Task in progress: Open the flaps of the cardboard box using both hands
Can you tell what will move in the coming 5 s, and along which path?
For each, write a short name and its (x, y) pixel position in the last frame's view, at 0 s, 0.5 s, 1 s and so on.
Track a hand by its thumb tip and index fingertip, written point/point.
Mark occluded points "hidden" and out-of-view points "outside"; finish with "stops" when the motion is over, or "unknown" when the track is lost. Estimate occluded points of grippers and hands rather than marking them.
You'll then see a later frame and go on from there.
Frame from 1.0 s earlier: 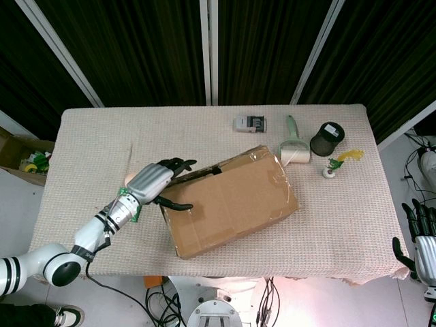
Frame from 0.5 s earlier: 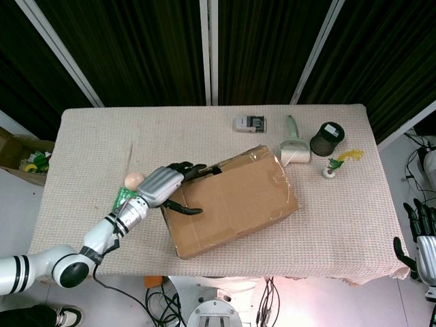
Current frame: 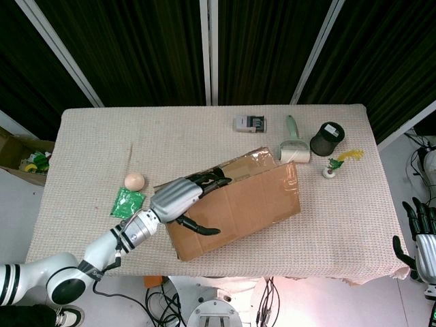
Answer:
brown cardboard box: (228, 203) (228, 204) (230, 214) (227, 210) stops
left robot hand: (220, 231)/(231, 180) (233, 244)/(238, 224) (234, 238)/(239, 237) (232, 230)/(236, 204) (244, 232)/(253, 194) (240, 231)/(245, 196) (233, 231)/(235, 201) (220, 236)/(220, 197) (200, 235)/(190, 205) (163, 240)/(150, 215) (113, 219)/(105, 189)
right robot hand: (395, 236)/(403, 202) (393, 237)/(402, 202) (392, 237)/(401, 202) (392, 236)/(400, 202) (392, 236)/(400, 202) (396, 236)/(404, 201) (396, 235)/(405, 200) (394, 235)/(403, 200) (388, 235)/(396, 201) (384, 234)/(391, 199) (375, 227)/(379, 192)

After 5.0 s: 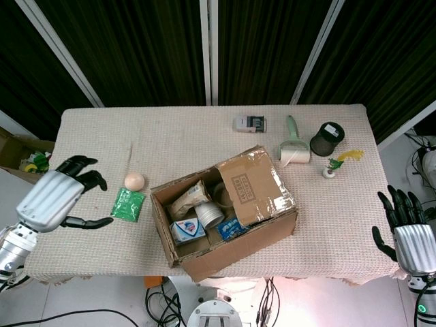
brown cardboard box: (224, 211) (224, 211) (224, 211) (224, 210) (226, 210) (227, 208) (227, 208) (228, 207) (231, 206) (232, 206) (229, 208)
left robot hand: (113, 219)/(105, 189) (68, 209)/(45, 168) (55, 208)/(36, 167) (54, 208)/(38, 169) (53, 208)/(39, 170) (55, 209)/(42, 170) (60, 210)/(48, 171) (67, 209)/(56, 171) (73, 208)/(62, 171) (72, 209)/(60, 169) (69, 211)/(54, 167)
right robot hand: (375, 227)/(379, 192) (304, 223)/(282, 192) (256, 223)/(235, 202) (237, 224)/(218, 207) (245, 221)/(228, 205) (252, 216)/(236, 197) (271, 208)/(252, 182) (291, 202)/(264, 169) (319, 192)/(288, 156) (350, 182)/(325, 148) (365, 181)/(343, 149)

